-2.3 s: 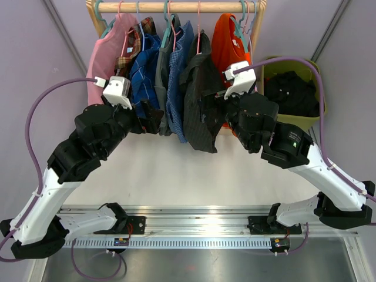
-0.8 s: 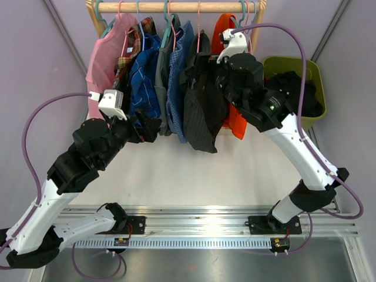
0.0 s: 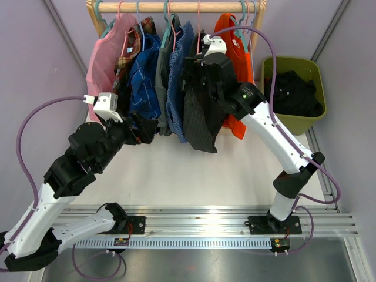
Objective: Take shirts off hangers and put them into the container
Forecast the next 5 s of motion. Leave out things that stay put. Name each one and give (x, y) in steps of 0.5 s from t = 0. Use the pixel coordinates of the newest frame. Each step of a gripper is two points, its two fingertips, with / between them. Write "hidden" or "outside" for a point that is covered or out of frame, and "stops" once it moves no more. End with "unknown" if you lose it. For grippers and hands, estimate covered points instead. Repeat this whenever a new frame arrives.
dark pinstriped shirt: (203, 94) (203, 94) (203, 94) (203, 94) (205, 94) (209, 95) (214, 98) stops
pink wire hanger: (199, 52) (199, 52) (200, 52) (201, 52) (204, 52) (210, 53) (218, 52) stops
robot's right gripper: (183, 78)/(205, 78) (188, 81)/(204, 81) (191, 82)/(203, 82) (192, 82)/(201, 82) (196, 82)/(205, 82) (201, 80)/(210, 80) (206, 72)/(216, 71) (207, 70)/(217, 68) (203, 70)/(224, 64) (204, 69)/(227, 65) (210, 70)/(227, 68)

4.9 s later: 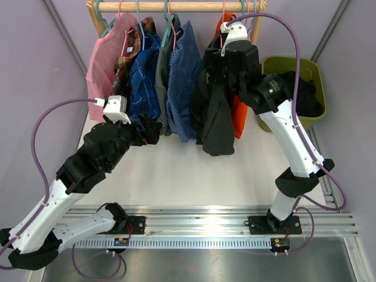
dark pinstriped shirt: (214, 99) (214, 96) (214, 94) (218, 92) (221, 89) (228, 136) (232, 153) (234, 155) (236, 149) (237, 142) (236, 137)
pink wire hanger: (220, 51) (217, 50) (213, 49) (219, 49) (225, 49) (220, 108) (222, 131) (224, 134) (226, 123) (225, 112) (220, 106)
robot's left gripper: (138, 122)/(161, 123) (138, 122)/(160, 123) (136, 123)/(158, 124) (136, 123)/(158, 123) (136, 122)/(158, 122) (161, 113)/(181, 118) (203, 112)/(222, 121) (217, 115)/(223, 117) (229, 102)/(229, 102) (219, 80)/(219, 80) (213, 81)/(213, 82)
robot's right gripper: (208, 69)/(229, 66) (220, 69)/(220, 69) (219, 61)/(219, 61) (226, 54)/(226, 54) (238, 64)/(238, 64) (246, 119)/(246, 119) (244, 146)/(244, 146) (244, 147)/(244, 147) (247, 154)/(263, 143) (258, 163)/(275, 152) (259, 161)/(277, 151)

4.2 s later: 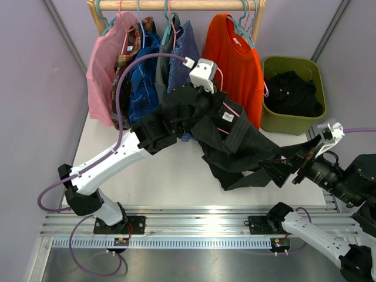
dark pinstriped shirt: (238, 144) (237, 139) (236, 135) (235, 131) (237, 130) (236, 135) (232, 150) (228, 165) (226, 170) stops
pink wire hanger: (228, 116) (222, 110) (217, 103) (212, 97) (206, 98) (205, 106) (213, 126) (221, 146) (223, 154) (224, 154) (227, 136)
robot's left gripper: (225, 93)/(225, 93) (214, 78)/(215, 78) (212, 81)/(213, 81) (203, 67)/(203, 67) (184, 67)/(185, 67) (178, 77)/(178, 77) (213, 114)/(213, 114) (221, 124)/(221, 124) (225, 134)/(225, 135) (226, 128)/(226, 128) (233, 119)/(233, 119)
robot's right gripper: (259, 160)/(275, 148) (259, 163)/(276, 153) (251, 159)/(260, 154) (266, 157)/(266, 157) (297, 145)/(297, 145) (301, 145)/(301, 145) (270, 145)/(270, 145) (248, 142)/(271, 142) (253, 139)/(274, 135) (234, 156)/(248, 152) (235, 158)/(235, 158)

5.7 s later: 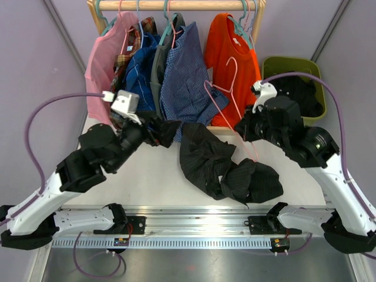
dark pinstriped shirt: (226, 170) (226, 170) (226, 170) (226, 170) (226, 170) (225, 170) (222, 168) (216, 165) (211, 162) (222, 164) (255, 158)
pink wire hanger: (229, 105) (221, 69) (219, 49) (229, 48) (230, 51) stops
robot's left gripper: (159, 113)/(182, 121) (160, 137)/(182, 144) (155, 138)/(176, 144) (155, 139)/(176, 144) (161, 139)/(183, 145) (166, 143)/(188, 150) (163, 150)/(185, 156) (158, 158)/(179, 162) (157, 159)/(177, 163) (158, 159)/(178, 163) (164, 157)/(184, 162)
robot's right gripper: (236, 127)/(236, 127) (223, 84)/(223, 84) (220, 63)/(220, 63) (216, 69)/(232, 70) (238, 112)/(262, 110) (236, 163)/(258, 168) (213, 168)/(232, 175) (193, 159)/(211, 164) (195, 159)/(204, 160) (221, 167)/(221, 167) (268, 144)/(268, 144)

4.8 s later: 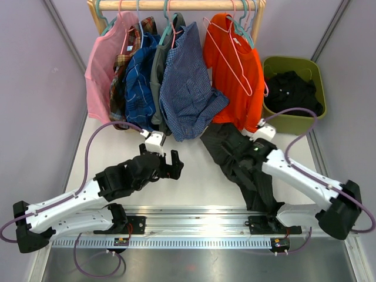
dark pinstriped shirt: (244, 166) (281, 139) (312, 101) (316, 62) (320, 22) (307, 45) (294, 68) (291, 73) (287, 71) (288, 78) (291, 81)
robot's left gripper: (162, 159)/(183, 164) (169, 156)/(189, 162) (168, 153)/(188, 159) (164, 151)/(185, 157) (160, 152)/(181, 156) (163, 153)/(184, 157) (166, 155)/(187, 159) stops
robot's right gripper: (249, 154)/(249, 154) (309, 122)/(309, 122) (361, 62)/(361, 62) outside outside (325, 42)/(325, 42) (330, 64)/(330, 64) (317, 62)/(317, 62) (286, 74)/(286, 74) (283, 86)/(283, 86) (284, 76)/(298, 87)

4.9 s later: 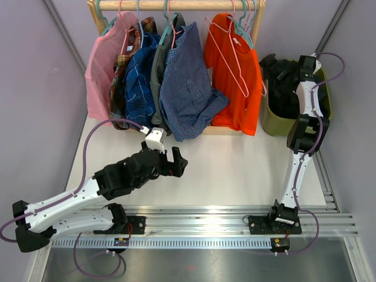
pink wire hanger: (175, 46) (175, 46) (175, 46) (175, 46) (175, 46) (176, 46) (181, 46) stops
robot's left gripper: (166, 157)/(187, 161) (164, 155)/(184, 160) (162, 154)/(182, 159) (155, 157)/(174, 161) (151, 160)/(169, 163) (149, 162)/(167, 165) (147, 163)/(165, 165) (152, 163)/(171, 166) stops
robot's right gripper: (281, 80)/(294, 91) (302, 23)/(321, 36) (221, 56)/(240, 51) (166, 94)/(185, 89) (156, 85)/(177, 81) (162, 81)/(183, 79) (181, 85)/(201, 84) (204, 79)/(224, 79) (191, 84)/(202, 81) (195, 74)/(201, 72) (192, 80)/(196, 78)

